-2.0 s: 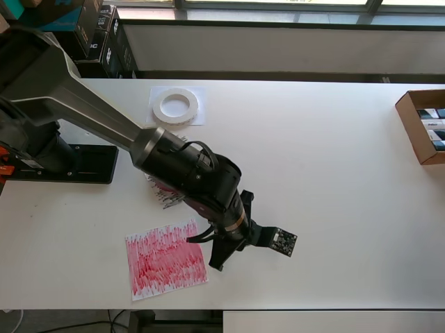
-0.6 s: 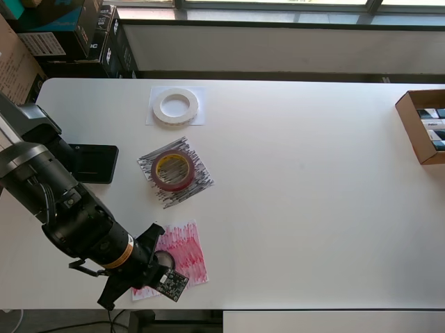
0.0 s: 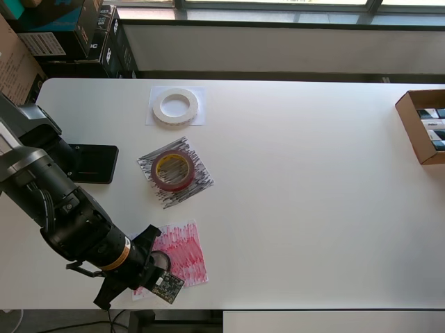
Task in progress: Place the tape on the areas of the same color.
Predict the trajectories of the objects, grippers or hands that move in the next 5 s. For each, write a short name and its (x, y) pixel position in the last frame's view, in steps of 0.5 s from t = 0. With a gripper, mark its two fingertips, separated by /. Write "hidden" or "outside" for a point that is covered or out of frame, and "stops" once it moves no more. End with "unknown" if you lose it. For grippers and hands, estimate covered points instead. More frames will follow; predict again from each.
small black tape roll: (158, 263) (185, 243) (219, 204) (234, 174) (236, 169) (232, 174) (228, 180) stops
robot's right gripper: (151, 275)/(149, 278) (183, 249)/(182, 251) (216, 207)/(216, 210) (233, 175)/(233, 177) (236, 173)/(235, 175) (227, 182)/(227, 184) (229, 180)/(228, 186) (224, 176)/(223, 184) (191, 170)/(192, 178) (172, 184)/(173, 192) (172, 180)/(173, 188)

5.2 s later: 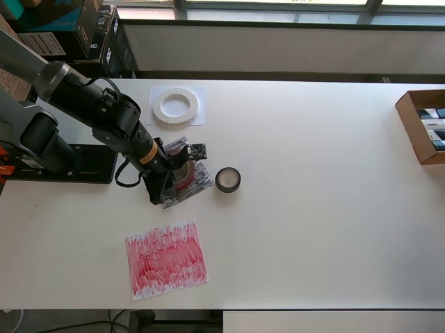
large red tape roll: (172, 171) (172, 171) (170, 173) (172, 177) (188, 185) (164, 245) (145, 295) (153, 288) (167, 268) (171, 264) (172, 263)
robot's right gripper: (172, 180)/(173, 188) (165, 178)/(166, 186) (166, 188)/(166, 196) (167, 190)/(167, 194) (187, 198)/(187, 202) (155, 264)/(152, 269) (128, 321)/(124, 326) (156, 299)/(153, 304) (161, 281)/(159, 286) (164, 277)/(161, 284) (169, 272)/(164, 283)

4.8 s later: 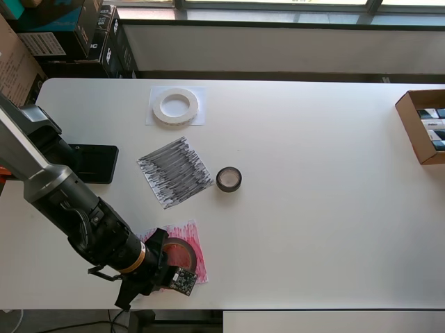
robot's right gripper: (163, 273)/(159, 283) (172, 265)/(168, 276) (216, 236)/(213, 248) (259, 170)/(259, 180) (257, 166)/(256, 174) (236, 181)/(234, 190) (229, 183)/(228, 192) (232, 183)/(231, 191) stops

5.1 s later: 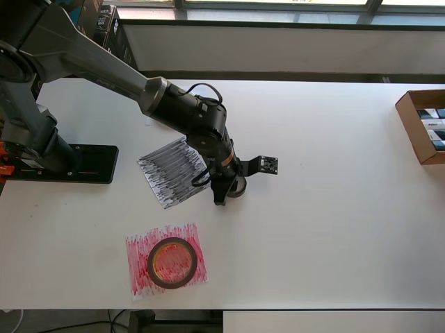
small black tape roll: (234, 185) (234, 185) (234, 185) (234, 185) (234, 185) (232, 185) (231, 186) (230, 186) (232, 182) (215, 174) (184, 165)
robot's right gripper: (231, 181)/(231, 189) (231, 182)/(231, 187) (233, 186)/(232, 194) (231, 184)/(230, 193) (232, 185)/(231, 194) (230, 189)/(230, 198) (230, 190)/(229, 199) (230, 191)/(229, 200) (233, 193)/(232, 196) (212, 174)/(212, 177) (183, 171)/(183, 174)

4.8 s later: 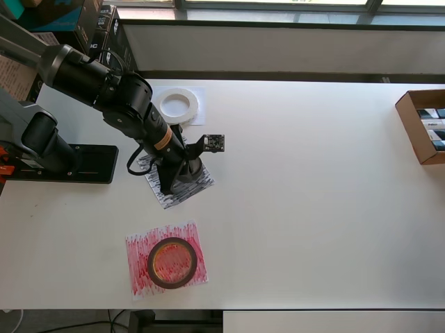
small black tape roll: (189, 169) (178, 161) (177, 164) (177, 167) (177, 170) stops
robot's right gripper: (189, 173)/(189, 176) (178, 166)/(178, 168) (176, 170)/(176, 173) (176, 170)/(176, 173) (176, 167)/(176, 176) (188, 164)/(189, 172) (208, 120)/(211, 129) (183, 82)/(186, 90) (152, 85)/(153, 92) (129, 82)/(129, 89) (123, 75)/(123, 81)

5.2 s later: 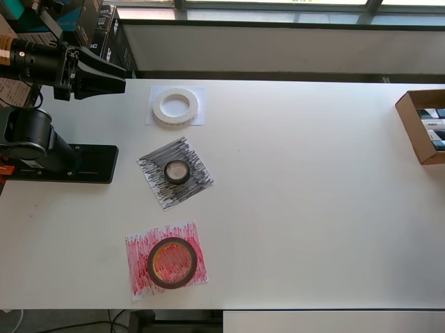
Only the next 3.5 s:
robot's right gripper: (124, 78)/(124, 83) (117, 81)/(117, 87) (115, 86)/(113, 91) (117, 95)/(116, 99) (118, 96)/(118, 98) stops

